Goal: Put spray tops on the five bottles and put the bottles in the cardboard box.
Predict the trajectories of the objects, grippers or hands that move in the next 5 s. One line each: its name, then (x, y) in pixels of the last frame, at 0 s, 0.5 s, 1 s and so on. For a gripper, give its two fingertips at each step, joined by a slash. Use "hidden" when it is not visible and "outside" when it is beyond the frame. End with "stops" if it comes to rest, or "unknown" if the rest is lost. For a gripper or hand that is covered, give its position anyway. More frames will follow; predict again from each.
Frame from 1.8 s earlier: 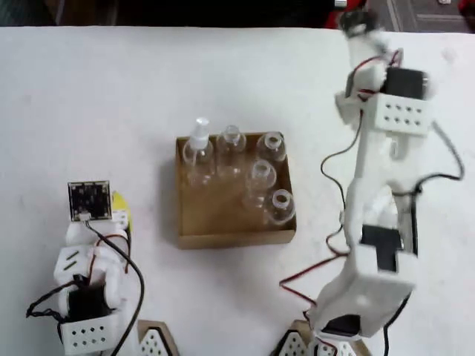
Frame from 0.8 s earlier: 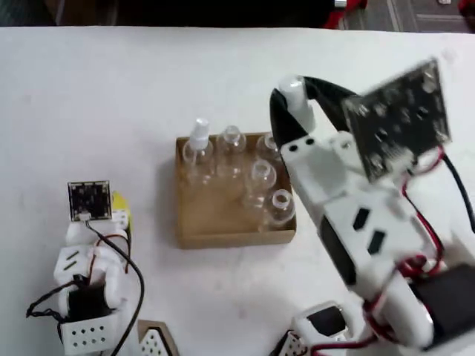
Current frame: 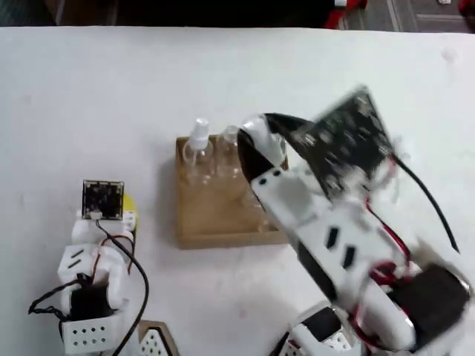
white spray top: (264, 139) (251, 92) (243, 54) (255, 60) (263, 66) (260, 72) (255, 81) (249, 96) (237, 116) (238, 119) (235, 125)
right gripper: (240, 129)/(264, 114) (229, 77)/(254, 64) (223, 36)/(247, 26) (242, 40)/(262, 37) (256, 45)/(274, 45) (252, 51)/(270, 52) (247, 63)/(263, 64) (240, 80)/(257, 79) (229, 101)/(244, 99) (229, 105)/(244, 102) (222, 108)/(258, 101)

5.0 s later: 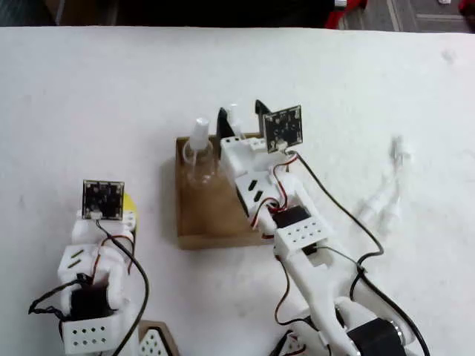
right gripper: (222, 108)/(258, 101) (296, 128)/(335, 129) (334, 152)/(373, 158) (335, 170)/(369, 180) (356, 165)/(390, 179) (377, 150)/(412, 160) (402, 139)/(429, 147) (399, 143)/(423, 150) (391, 148)/(411, 153) (401, 133)/(416, 137) (394, 105)/(410, 109)

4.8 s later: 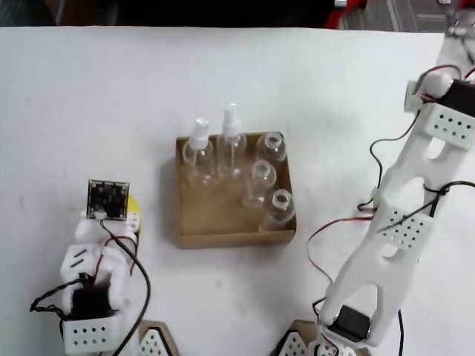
white spray top: hidden hidden hidden (285, 109) (250, 139) (216, 169) (233, 148) (262, 115) (292, 82) (287, 89) (283, 97)
left gripper: (124, 194)/(130, 194) (115, 189)/(138, 188) (107, 184)/(147, 183) (106, 179)/(159, 182) (137, 179)/(184, 198) (168, 179)/(210, 214) (154, 174)/(186, 201) (128, 168)/(150, 181) (102, 161)/(114, 161) (94, 163)/(102, 163) (89, 165)/(94, 165)
right gripper: (414, 108)/(429, 112) (364, 102)/(383, 104) (314, 96)/(336, 96) (267, 98)/(292, 95) (231, 130)/(259, 122) (196, 162)/(225, 150) (214, 140)/(242, 129) (246, 104)/(271, 96) (278, 68)/(301, 63) (273, 76)/(296, 70) (269, 84)/(292, 79)

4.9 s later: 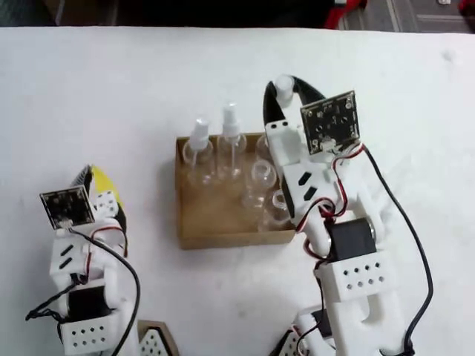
white spray top: (284, 94) (280, 107) (276, 119) (272, 132) (272, 133) stops
left gripper: (88, 165)/(94, 165) (91, 165)/(96, 165) (93, 164)/(98, 164) (96, 164)/(100, 164) (96, 164)/(101, 164) (96, 164)/(101, 164) (97, 164)/(102, 164) (99, 163)/(103, 164) (100, 163)/(104, 163) (100, 163)/(105, 163) (111, 163)/(116, 164)
right gripper: (270, 82)/(292, 76) (267, 94)/(288, 90) (264, 107)/(284, 103) (260, 119)/(279, 116) (260, 121)/(279, 117) (263, 123)/(282, 119) (267, 123)/(290, 118) (288, 132)/(320, 126) (335, 158)/(370, 159) (382, 183)/(420, 191) (373, 209)/(394, 214)

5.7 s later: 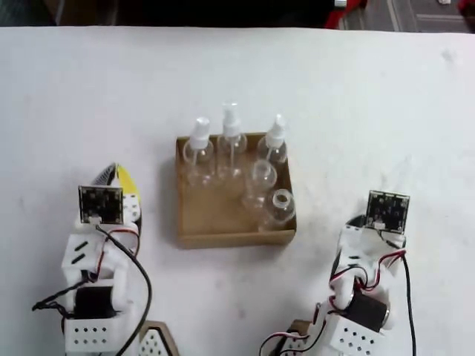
white spray top: (376, 203) (376, 203) hidden hidden hidden hidden hidden hidden hidden (279, 136) (271, 110)
left gripper: (114, 163)/(119, 164) (114, 163)/(119, 164) (114, 163)/(119, 164) (114, 163)/(119, 164) (115, 163)/(120, 164) (116, 163)/(120, 164) (116, 163)/(120, 164) (116, 163)/(120, 164) (116, 163)/(120, 164) (133, 173)/(161, 173) (137, 175)/(169, 175)
right gripper: (373, 213)/(386, 216) (385, 197)/(410, 180) (386, 197)/(412, 170) (387, 204)/(403, 180) (379, 210)/(390, 190) (370, 215)/(379, 197) (371, 205)/(377, 191) (370, 167)/(376, 153) (355, 159)/(369, 149) (277, 140)/(303, 126) (252, 104)/(281, 97)

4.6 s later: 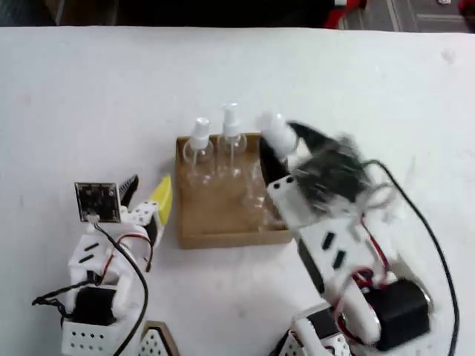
white spray top: (279, 136) (269, 104) (259, 113) (254, 131) (252, 144) (252, 151) (259, 150) (264, 155) (266, 161) stops
right gripper: (262, 136)/(289, 122) (249, 96)/(278, 90) (242, 106)/(267, 100) (239, 125)/(261, 118) (238, 139)/(259, 132) (238, 148)/(260, 141) (246, 145)/(267, 141) (247, 149)/(275, 144) (249, 153)/(285, 144) (268, 145)/(305, 133) (310, 137)/(348, 127)

